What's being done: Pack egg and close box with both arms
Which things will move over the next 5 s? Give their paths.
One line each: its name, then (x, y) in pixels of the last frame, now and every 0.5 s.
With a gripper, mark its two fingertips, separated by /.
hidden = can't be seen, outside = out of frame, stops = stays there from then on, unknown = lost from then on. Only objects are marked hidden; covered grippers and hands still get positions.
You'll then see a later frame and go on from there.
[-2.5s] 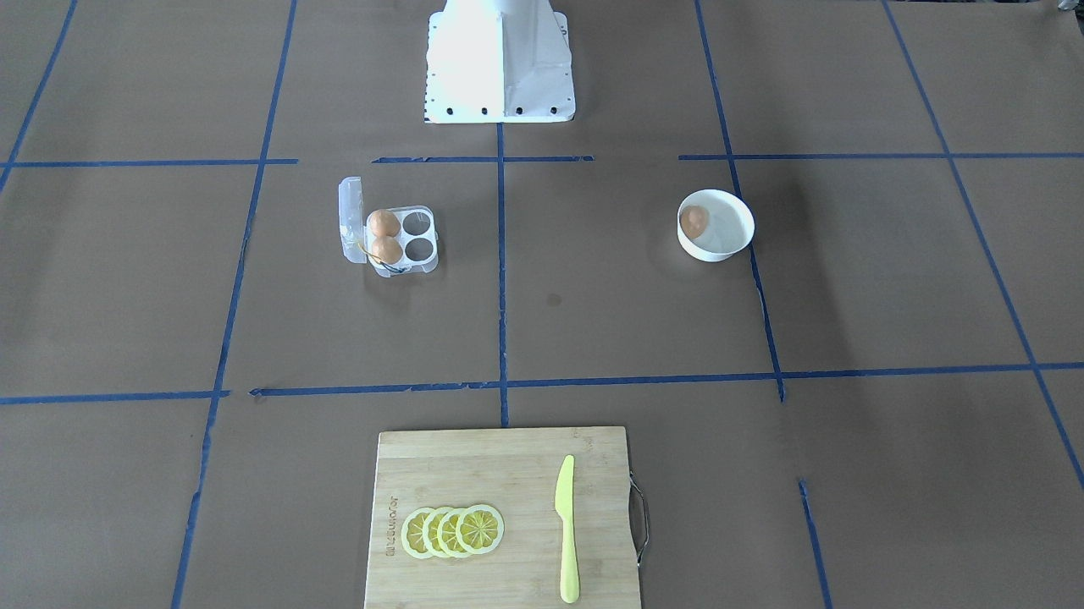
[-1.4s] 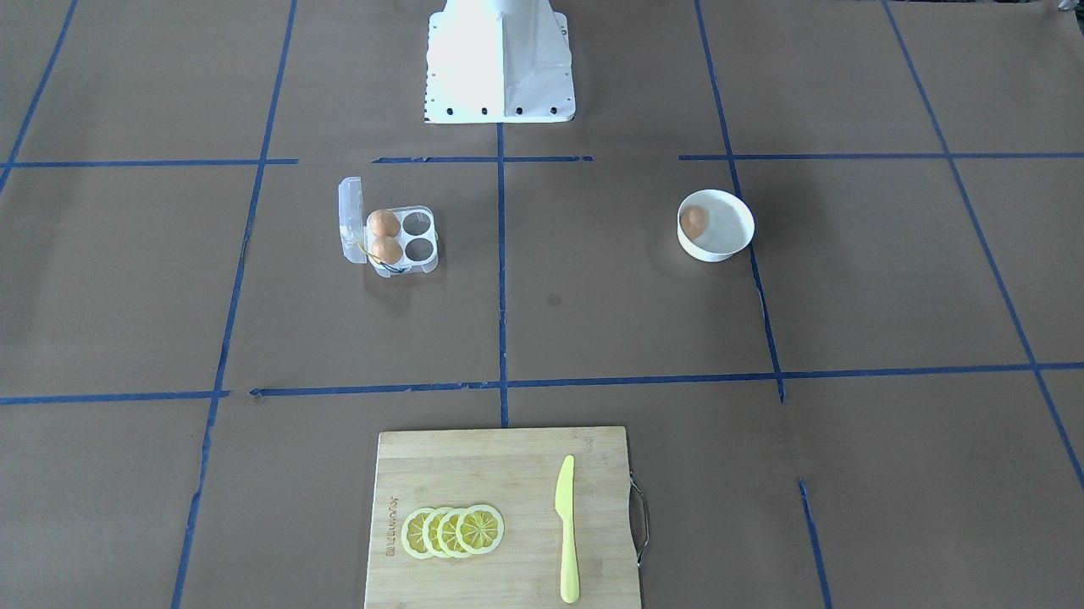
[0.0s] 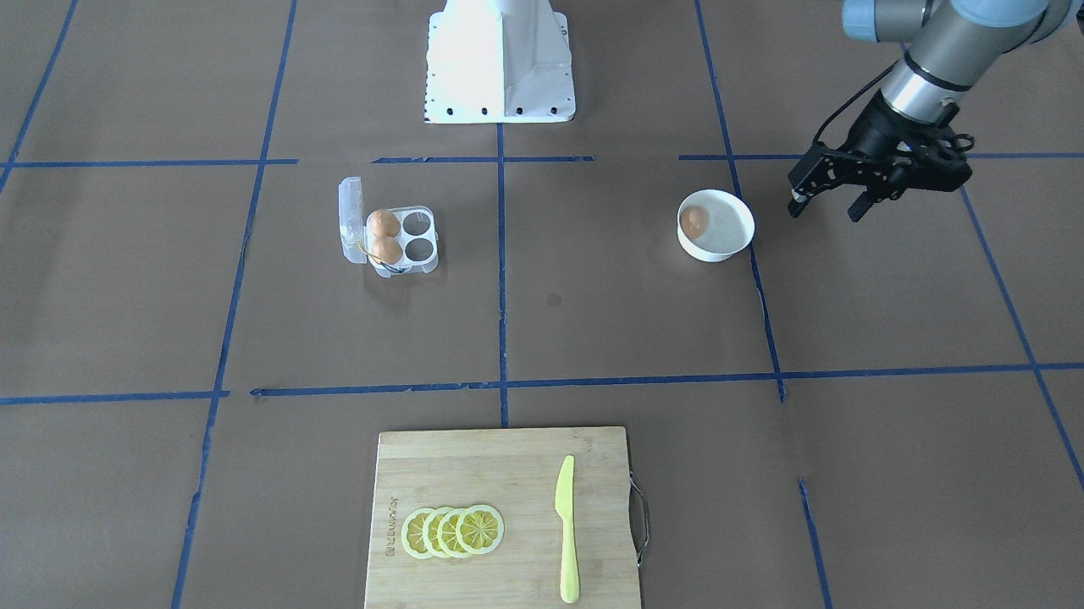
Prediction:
robot's left gripper: (849, 219)/(793, 214) (772, 216)/(727, 214) (741, 224)/(701, 223) (729, 220)/(688, 218) (723, 217)/(684, 214) (724, 220)/(687, 218) (721, 223)/(684, 221) stops

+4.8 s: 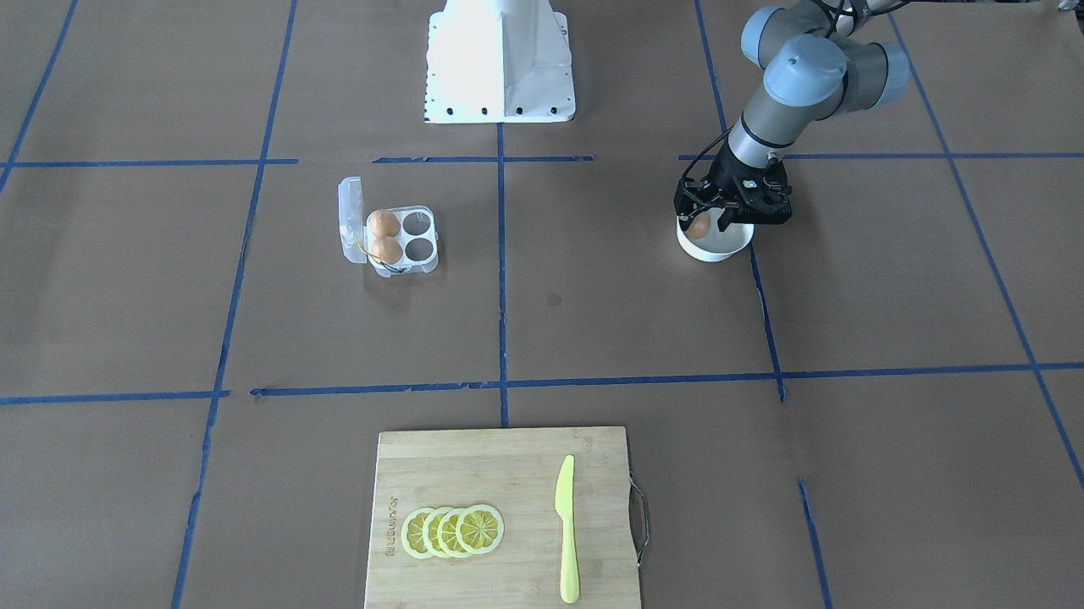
brown egg: (698, 225) (699, 224) (701, 223) (702, 223) (704, 223) (705, 221) (711, 209) (717, 197) (723, 185) (636, 203) (554, 216)
robot's left gripper: (718, 229)/(683, 227) (716, 227)/(682, 226) (713, 225)/(682, 224) (711, 225)/(685, 224) (713, 226)/(686, 225) (712, 226)/(686, 225) (713, 226)/(688, 225) (717, 218)/(691, 217) (731, 191)/(705, 189) (667, 199)/(640, 195) (561, 224)/(533, 217)

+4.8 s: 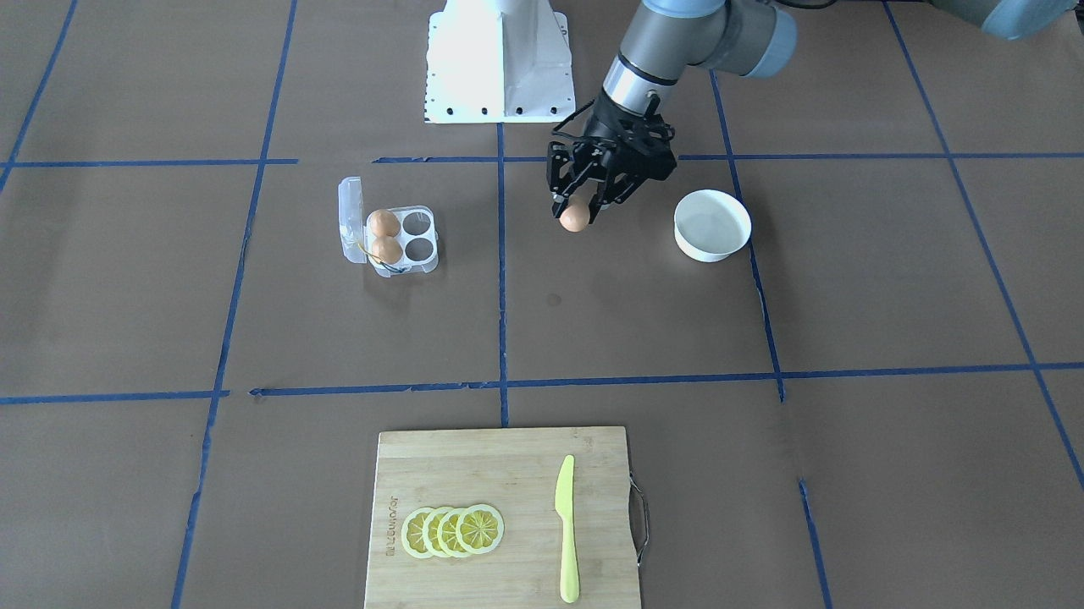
brown egg: (574, 217) (510, 214) (448, 212) (435, 213) (421, 214) (412, 215) stops
robot's left gripper: (585, 221)/(557, 215) (508, 215)/(481, 206) (459, 220)/(431, 209) (430, 228)/(402, 217) (425, 226)/(398, 214) (424, 221)/(392, 207) (433, 218)/(378, 193) (458, 222)/(399, 196) (515, 217)/(450, 194) (637, 237)/(562, 216) (756, 245)/(673, 224)
robot's right gripper: outside outside outside outside outside outside outside outside outside (83, 229)/(19, 236) (237, 228)/(200, 234)

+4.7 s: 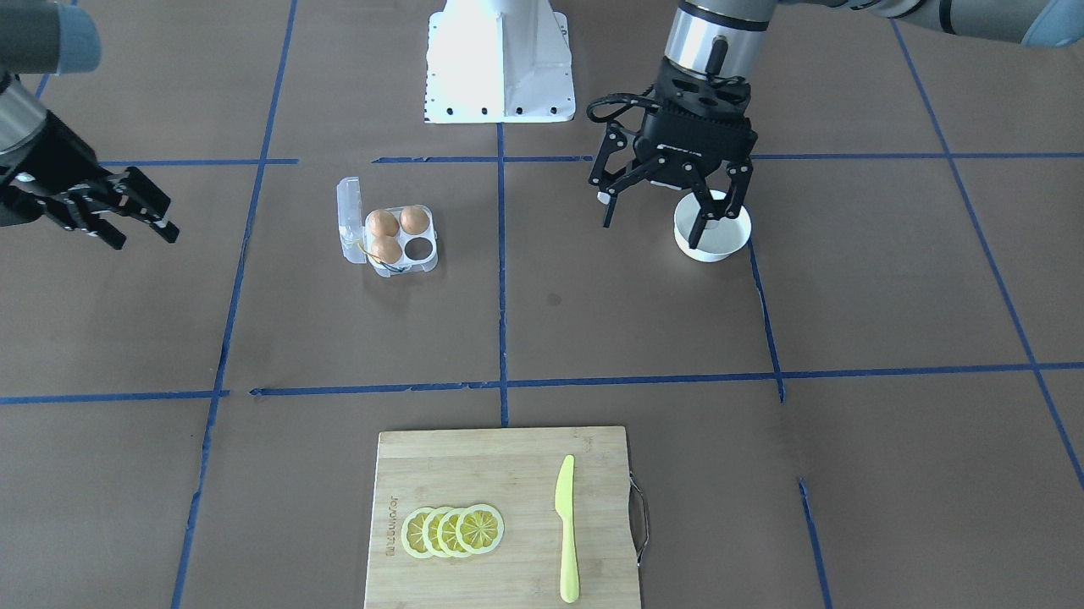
robot's left gripper: (684, 244)/(606, 224) (801, 250)/(714, 229) (838, 254)/(748, 235) (837, 254)/(747, 233) (839, 254)/(749, 233) (841, 258)/(752, 238) (851, 265)/(771, 242) (975, 297)/(890, 269) outside outside outside
robot's right gripper: (165, 232)/(110, 238) (254, 225)/(238, 228) (296, 215)/(296, 215) (349, 214)/(349, 214) (429, 211)/(429, 211) (457, 203)/(452, 205) (437, 204)/(383, 217) (332, 251)/(259, 261) (121, 266)/(33, 281) outside outside

